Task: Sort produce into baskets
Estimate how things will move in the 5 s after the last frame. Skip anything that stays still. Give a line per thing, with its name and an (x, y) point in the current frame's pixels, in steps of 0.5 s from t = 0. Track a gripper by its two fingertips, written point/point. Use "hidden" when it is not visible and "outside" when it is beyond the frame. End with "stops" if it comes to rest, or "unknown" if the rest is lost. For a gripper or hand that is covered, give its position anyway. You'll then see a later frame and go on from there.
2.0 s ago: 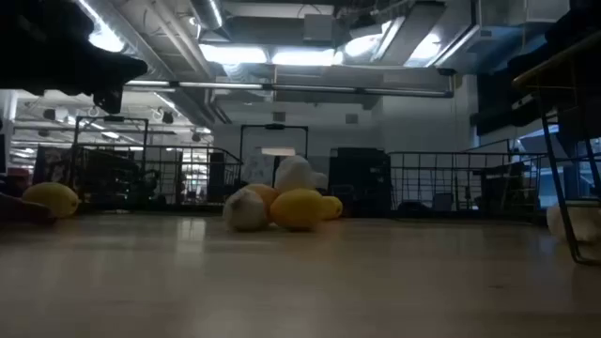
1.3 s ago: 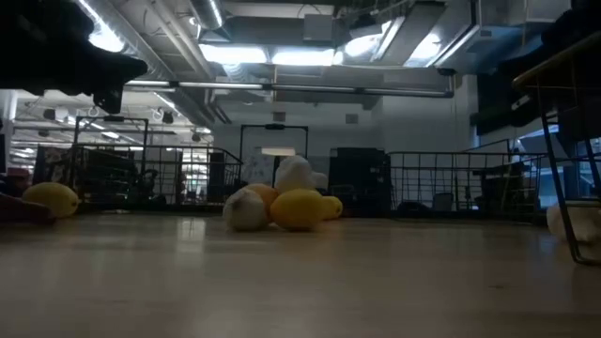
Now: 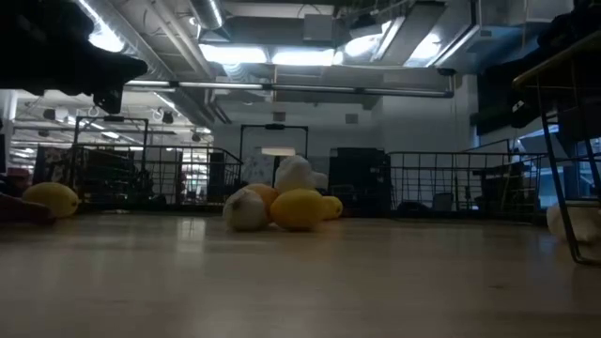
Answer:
robot's left gripper: (144, 66)/(144, 66) (144, 66)/(144, 66) (144, 66)/(144, 66) (144, 66)/(144, 66) (144, 61)/(144, 60) (149, 31)/(148, 30) (154, 2)/(154, 1) outside outside (261, 42)/(262, 22) (284, 79)/(290, 52)
robot's right gripper: (483, 80)/(482, 81) (470, 95)/(470, 96) (470, 100)/(470, 101) (470, 92)/(470, 93) (473, 75)/(473, 76) (473, 53)/(473, 55) (435, 42)/(435, 43) (408, 53)/(408, 54) (397, 34)/(397, 35) (397, 37)/(397, 38) (397, 39)/(397, 41)

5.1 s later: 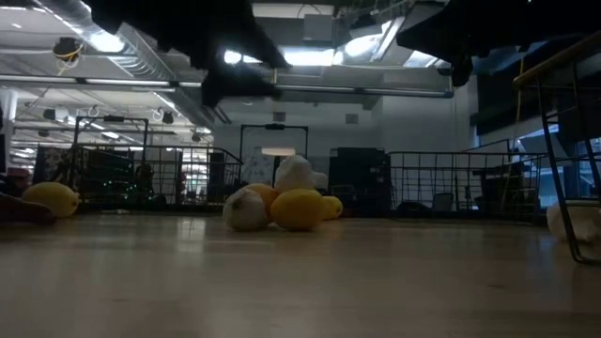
small white onion: (245, 210) (245, 210) (243, 210) (162, 207) (99, 206) (91, 207) (91, 207) (91, 202) (92, 195) (124, 157) (182, 90)
white garlic bulb: (298, 176) (298, 176) (298, 176) (298, 176) (298, 176) (301, 180) (312, 197) (318, 207) stops
robot's left gripper: (280, 95)/(289, 70) (265, 170)/(276, 158) (259, 192)/(270, 183) (198, 202)/(203, 190) (140, 146)/(144, 133) (117, 177)/(127, 172) (116, 198)/(127, 194) (95, 224)/(102, 224) (95, 228)/(95, 228) (164, 159)/(165, 157) (204, 79)/(207, 77)

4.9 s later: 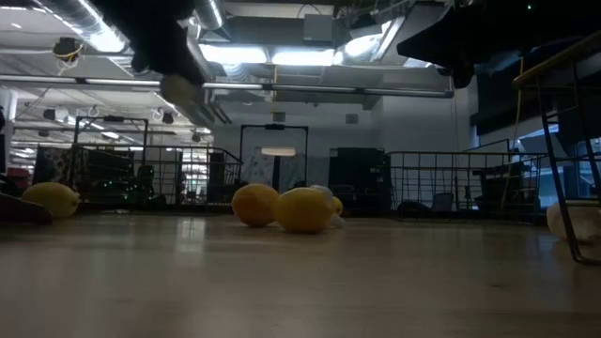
small white onion: (178, 89) (195, 94) (199, 132) (190, 157) (182, 184) (177, 191) (176, 198) (175, 202) stops
robot's left gripper: (202, 85)/(205, 83) (213, 89)/(217, 89) (212, 127)/(217, 127) (201, 152)/(206, 153) (193, 180)/(198, 181) (191, 189)/(196, 189) (190, 181)/(200, 182) (221, 102)/(228, 98) (247, 76)/(250, 66) (285, 102)/(288, 91) (285, 139)/(288, 132)
robot's right gripper: (398, 51)/(398, 52) (397, 52)/(398, 53) (397, 52)/(398, 53) (397, 53)/(398, 54) (397, 53)/(398, 54) (398, 53)/(398, 55) (398, 53)/(398, 55) (398, 53)/(398, 54) (398, 53)/(398, 54) (377, 89)/(378, 90) (353, 161)/(354, 161)

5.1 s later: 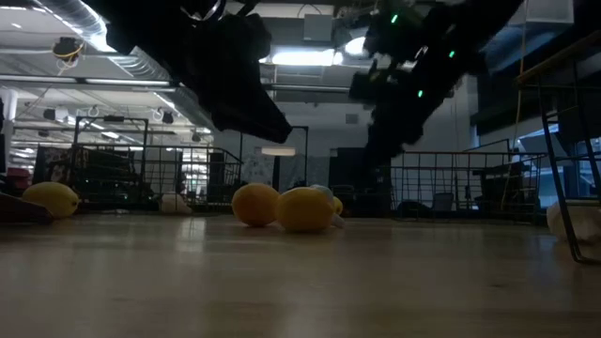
white garlic bulb: (318, 207) (318, 207) (316, 206) (314, 202) (329, 135) (306, 122) (279, 162) (281, 192) (284, 202) (284, 210) (284, 211)
robot's left gripper: (285, 139)/(288, 133) (285, 140)/(288, 133) (285, 139)/(289, 133) (285, 139)/(289, 132) (289, 128)/(293, 121) (300, 70)/(304, 59) (286, 97)/(289, 87) (281, 133)/(286, 128) (285, 159)/(291, 155) (290, 163)/(298, 152) (315, 171)/(323, 165)
robot's right gripper: (355, 179)/(355, 179) (347, 218)/(346, 215) (335, 234)/(334, 230) (335, 219)/(335, 218) (351, 150)/(351, 150) (330, 151)/(330, 152) (295, 192)/(295, 192) (310, 220)/(310, 220) (314, 229)/(313, 229) (310, 214)/(309, 214) (377, 166)/(371, 169)

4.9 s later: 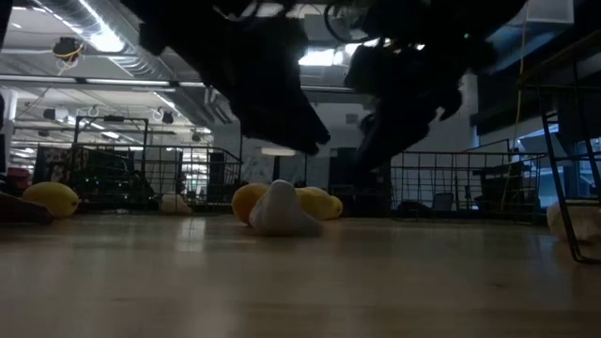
white garlic bulb: (284, 211) (284, 211) (252, 210) (235, 209) (231, 209) (216, 207) (208, 207) (208, 184) (210, 127) (212, 70) (203, 45)
orange: (255, 205) (255, 205) (232, 204) (247, 204) stops
robot's left gripper: (316, 154)/(325, 143) (329, 190)/(337, 188) (292, 228)/(294, 230) (275, 213)/(274, 214) (257, 209)/(259, 210) (250, 226)/(248, 228) (240, 239)/(238, 240) (231, 232)/(228, 233) (225, 212)/(224, 212) (258, 78)/(258, 78) (235, 27)/(235, 26)
robot's right gripper: (359, 172)/(355, 175) (411, 148)/(405, 150) (408, 145)/(403, 148) (401, 141)/(396, 144) (401, 141)/(397, 144) (400, 141)/(396, 144) (400, 150)/(396, 153) (399, 154)/(396, 156) (398, 153)/(395, 156) (373, 130)/(371, 135) (347, 104)/(347, 111)

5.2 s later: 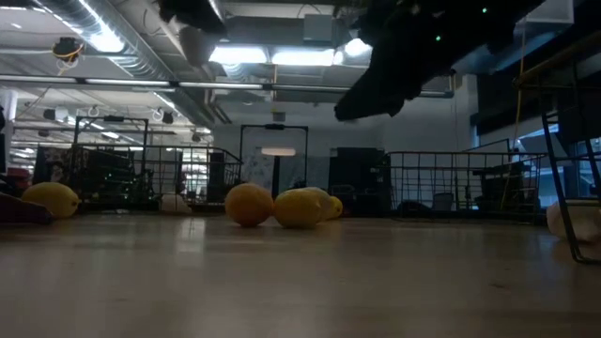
white garlic bulb: (196, 44) (196, 87) (186, 125) (178, 146) (169, 167) (160, 186) (146, 196) (137, 199) stops
robot's left gripper: (226, 36)/(227, 36) (219, 75)/(220, 75) (203, 116)/(204, 117) (195, 154)/(196, 154) (184, 174)/(185, 174) (182, 176)/(183, 176) (183, 163)/(191, 164) (221, 103)/(227, 99) (228, 77)/(229, 67) (134, 122)/(130, 108) (13, 150)/(10, 143)
robot's right gripper: (336, 112)/(337, 119) (315, 134)/(317, 140) (310, 126)/(312, 133) stops

